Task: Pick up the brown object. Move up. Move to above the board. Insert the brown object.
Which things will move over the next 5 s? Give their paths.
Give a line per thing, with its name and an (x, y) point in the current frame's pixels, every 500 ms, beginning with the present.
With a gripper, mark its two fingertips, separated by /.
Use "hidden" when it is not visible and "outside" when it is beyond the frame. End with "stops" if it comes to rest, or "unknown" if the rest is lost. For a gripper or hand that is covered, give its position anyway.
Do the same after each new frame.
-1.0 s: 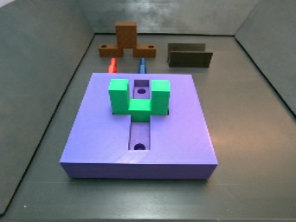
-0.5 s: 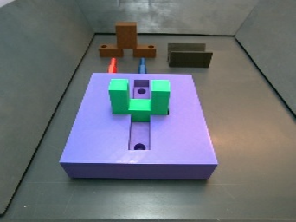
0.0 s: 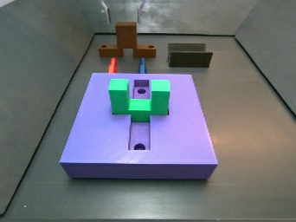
brown T-shaped block: (127, 42) (127, 42) (127, 42) (127, 42) (128, 42) (128, 41) (128, 41) (127, 28) (125, 0) hidden hidden
gripper: (138, 22)/(110, 23) (140, 31)/(113, 31) (139, 33)/(113, 33) (139, 33)/(113, 34) (133, 34)/(121, 34) (134, 32)/(122, 32) (134, 35)/(121, 35) (132, 20)/(119, 20) outside outside outside

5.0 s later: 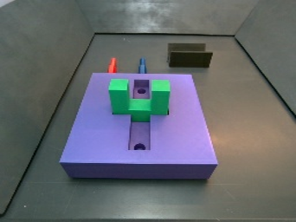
brown T-shaped block: hidden hidden (160, 1) (155, 2) (146, 5) (139, 19) (137, 44) (138, 67) (138, 81) (137, 92) (139, 99)
gripper: outside outside outside outside outside outside (131, 10)/(132, 2) (141, 45)/(144, 34) (139, 59)/(142, 47) (137, 74)/(140, 62) (139, 84)/(141, 72)

